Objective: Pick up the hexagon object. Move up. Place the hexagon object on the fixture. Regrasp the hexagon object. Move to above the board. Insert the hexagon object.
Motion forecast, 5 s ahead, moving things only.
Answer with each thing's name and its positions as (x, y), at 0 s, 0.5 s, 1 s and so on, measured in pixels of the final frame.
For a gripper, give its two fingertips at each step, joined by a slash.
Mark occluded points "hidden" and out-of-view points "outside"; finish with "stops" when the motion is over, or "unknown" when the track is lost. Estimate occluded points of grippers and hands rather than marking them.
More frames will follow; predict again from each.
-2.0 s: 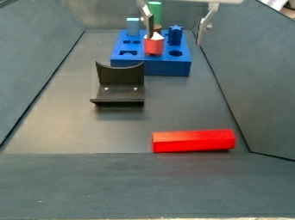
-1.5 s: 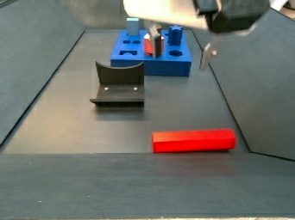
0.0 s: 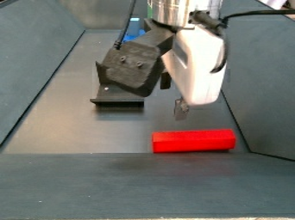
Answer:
red hexagonal peg: (194, 141) (194, 141) (194, 141) (194, 140) (194, 133) (194, 127) (195, 127) (197, 123) (200, 113) (205, 96) (211, 76)
gripper: (165, 91)/(179, 117) (170, 109)/(176, 139) (172, 119)/(174, 150) (171, 117)/(173, 148) (170, 117)/(172, 146) (170, 123)/(170, 136) (170, 124)/(171, 137) (172, 122)/(173, 136) (174, 110)/(176, 124) (175, 97)/(177, 111) (178, 79)/(180, 93)

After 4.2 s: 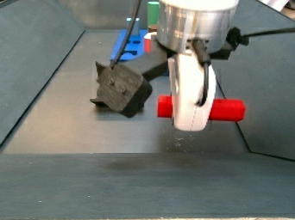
red hexagonal peg: (201, 108) (207, 88) (213, 68) (202, 42) (173, 14) (149, 1) (134, 5) (124, 12) (117, 18) (118, 28) (118, 46)
gripper: (174, 107)/(176, 120) (175, 91)/(178, 105) (179, 71)/(182, 84) (176, 47)/(181, 59) (145, 18)/(153, 26) (129, 4)/(141, 11) (117, 8)/(133, 14) (106, 27)/(125, 30) (107, 28)/(127, 28) (110, 39)/(128, 38) (111, 62)/(127, 62)

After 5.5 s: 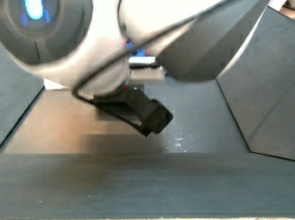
gripper: (110, 83)/(126, 83) (100, 82)/(133, 82) (95, 64)/(132, 63) (91, 42)/(130, 41) (90, 2)/outside outside outside outside outside outside outside

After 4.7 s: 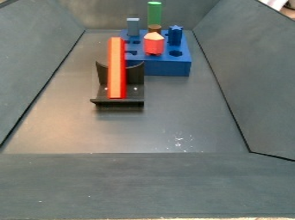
red hexagonal peg: (117, 68) (117, 68) (117, 68) (117, 68) (117, 68) (117, 68) (117, 68) (117, 68) (117, 68) (116, 61) (114, 46)
gripper: outside outside outside outside outside outside (100, 5)/(138, 1) (101, 28)/(137, 26) (103, 47)/(136, 45) (113, 56)/(127, 55) (109, 38)/(124, 38)

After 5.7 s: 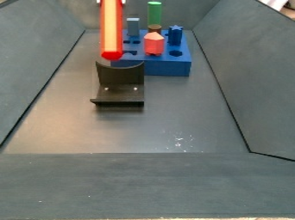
red hexagonal peg: (112, 24) (122, 14) (133, 4) (144, 0) hidden hidden hidden (184, 3) (180, 16) (178, 26) (178, 34)
gripper: (104, 5)/(122, 6) outside outside outside outside outside outside outside outside/(188, 0) (172, 9)/(184, 11) (174, 16)/(187, 18)

